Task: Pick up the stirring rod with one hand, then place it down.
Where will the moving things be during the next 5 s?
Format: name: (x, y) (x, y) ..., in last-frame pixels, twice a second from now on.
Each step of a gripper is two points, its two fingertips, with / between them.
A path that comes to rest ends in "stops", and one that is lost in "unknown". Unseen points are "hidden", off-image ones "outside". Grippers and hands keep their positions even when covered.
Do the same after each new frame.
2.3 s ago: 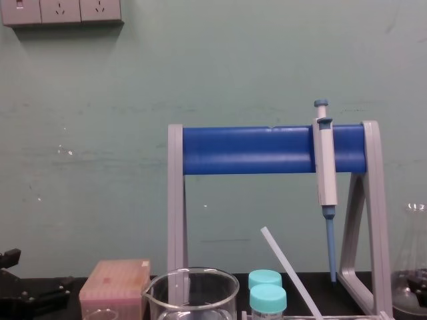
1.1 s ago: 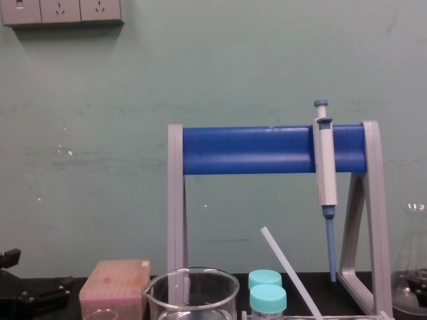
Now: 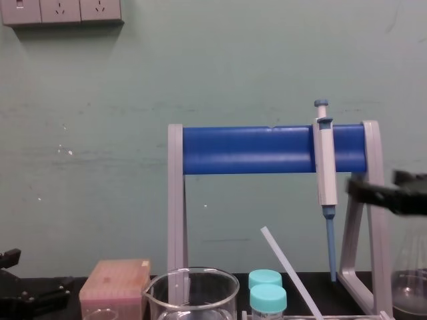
white translucent stirring rod: (316, 312) (316, 312) (316, 312) (316, 312) (316, 312) (316, 310) (315, 308) (319, 292) (333, 207) (349, 125) (359, 89)
right black gripper: (350, 187)/(396, 177) (261, 192)/(299, 182) (244, 242)/(280, 224) (243, 260)/(280, 239) (246, 259)/(275, 242) (253, 252)/(273, 241) (261, 246)/(272, 239) (273, 224)/(279, 221) (305, 133)/(311, 132) (334, 44)/(340, 45) (347, 3)/(353, 5)

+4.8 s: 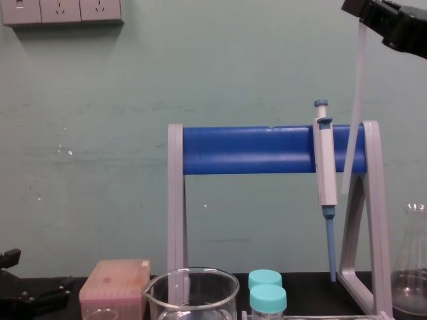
white translucent stirring rod: (359, 89) (360, 89) (360, 92) (359, 95) (356, 97) (355, 99) (353, 101) (352, 102) (350, 106) (347, 125) (343, 170)
right black gripper: (346, 3)/(352, 5) (348, 3)/(354, 5) (347, 6)/(353, 8) (345, 9)/(351, 11) (343, 11)/(349, 13) (341, 13)/(347, 15) (339, 14)/(345, 16) (338, 16)/(344, 18) (336, 22)/(342, 23) (331, 48)/(337, 48) (325, 90)/(331, 91)

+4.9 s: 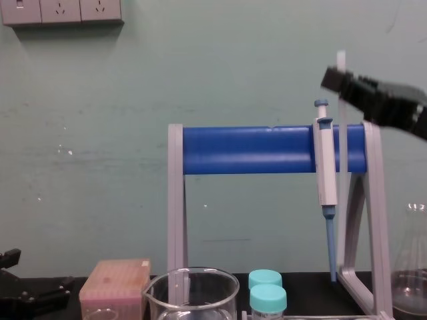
white translucent stirring rod: (343, 158) (345, 220) (339, 253) (335, 273) (332, 288) (329, 303) (320, 309) (316, 312) stops
right black gripper: (326, 78)/(332, 79) (322, 140)/(328, 139) (316, 174)/(322, 173) (309, 195)/(315, 193) (304, 211)/(310, 209) (300, 227)/(306, 224) (290, 228)/(308, 218) (286, 226)/(317, 211) (325, 229)/(361, 215) (387, 280)/(416, 263) (398, 288)/(426, 270)

